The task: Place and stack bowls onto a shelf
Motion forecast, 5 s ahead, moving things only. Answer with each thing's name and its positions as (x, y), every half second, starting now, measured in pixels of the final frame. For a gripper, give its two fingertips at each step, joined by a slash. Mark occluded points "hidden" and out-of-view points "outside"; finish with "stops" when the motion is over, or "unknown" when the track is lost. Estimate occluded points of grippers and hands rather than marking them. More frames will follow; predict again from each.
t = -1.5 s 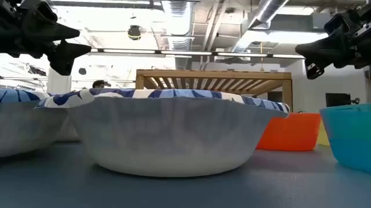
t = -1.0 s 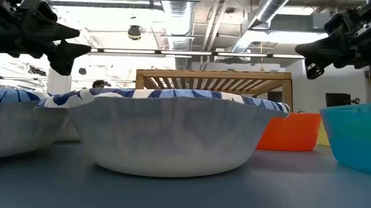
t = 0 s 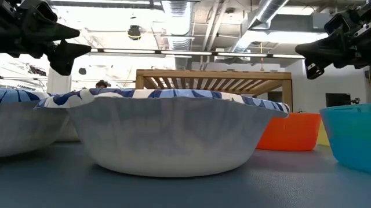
robot's left gripper: (90, 47)/(79, 33) (90, 47)/(79, 33) (90, 47)/(79, 33) (90, 47)/(79, 33) (89, 49)/(80, 31) (94, 56)/(92, 37) (96, 52)/(95, 34) outside outside (76, 22)/(88, 9) (90, 9)/outside
robot's right gripper: (298, 50)/(296, 51) (298, 50)/(296, 51) (298, 50)/(296, 51) (298, 50)/(296, 51) (298, 50)/(296, 51) (296, 49)/(295, 51) (296, 25)/(295, 27) outside outside/(271, 0) outside (239, 38)/(240, 45)

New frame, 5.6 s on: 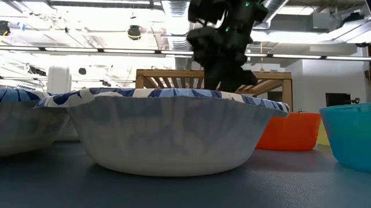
paper bowl with blue pattern: hidden hidden hidden hidden hidden hidden (191, 27) (189, 19) (182, 49) (173, 65) (175, 65)
robot's right gripper: (205, 98)/(216, 106) (203, 102)/(216, 108) (202, 102)/(215, 108) (198, 119)/(210, 123) (201, 122)/(205, 124) (211, 107)/(211, 107) (210, 28)/(210, 29) (203, 33)/(203, 34) (202, 51)/(202, 51) (195, 70)/(195, 70) (195, 70)/(198, 73)

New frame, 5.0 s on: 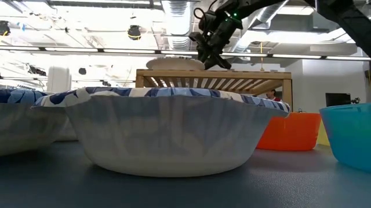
paper bowl with blue pattern: (87, 122) (87, 122) (87, 122) (87, 122) (87, 122) (87, 122) (87, 122) (87, 122) (87, 122) (87, 122) (88, 114)
robot's left gripper: outside outside (126, 2)/outside outside outside outside outside outside outside stops
robot's right gripper: (195, 70)/(198, 73) (202, 43)/(208, 50) (222, 14)/(227, 23) (199, 13)/(207, 23) (173, 17)/(182, 31) (170, 48)/(180, 61) (135, 87)/(147, 100) (114, 98)/(125, 111) (112, 102)/(126, 117) (110, 100)/(124, 115) (110, 101)/(125, 114)

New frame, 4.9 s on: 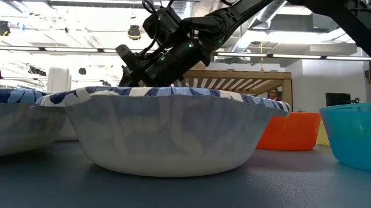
paper bowl with blue pattern: (87, 122) (90, 78) (87, 118) (84, 120) (84, 120) (84, 120) (84, 120) (49, 114) stops
paper bowl with blue pattern: (17, 122) (28, 110) (24, 117) stops
robot's left gripper: outside outside outside outside outside outside outside outside (106, 15)/(115, 4) (71, 61)/(80, 56) (64, 95)/(67, 93)
robot's right gripper: (110, 101)/(125, 114) (107, 125)/(123, 137) (116, 98)/(129, 112) (110, 89)/(123, 103) (94, 81)/(100, 77) (87, 111)/(84, 95) (85, 122)/(85, 106) (80, 114)/(80, 108) (125, 88)/(125, 88) (177, 20)/(177, 21) (202, 2)/(202, 2)

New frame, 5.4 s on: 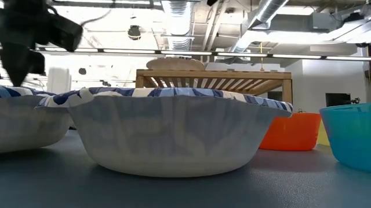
paper bowl with blue pattern: (49, 114) (49, 114) (49, 114) (48, 68) (75, 35) (119, 10) (132, 0) (140, 1) (154, 1) (181, 18) (186, 36)
robot's left gripper: (17, 81)/(16, 64) outside outside outside outside outside outside outside outside outside outside
robot's right gripper: (209, 6)/(208, 7) (207, 11)/(207, 12) (206, 11)/(206, 11) (205, 19)/(206, 20) outside/(190, 3) outside outside outside outside (205, 2)/(205, 2) (201, 34)/(201, 34)

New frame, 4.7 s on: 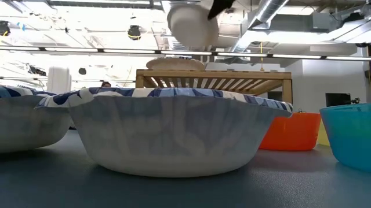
paper bowl with blue pattern: (192, 26) (183, 41) (180, 46) (170, 55) (172, 56) (174, 56) (174, 55) (174, 55) (174, 55) (172, 62) (172, 63)
robot's right gripper: (208, 18)/(208, 18) (200, 37)/(200, 36) (198, 44)/(198, 44) (190, 56)/(190, 56) (191, 57)/(192, 55) (193, 49)/(193, 44) (198, 48)/(198, 39) (197, 10)/(201, 16) (180, 37)/(186, 39) (179, 40)/(185, 42) outside/(220, 12)

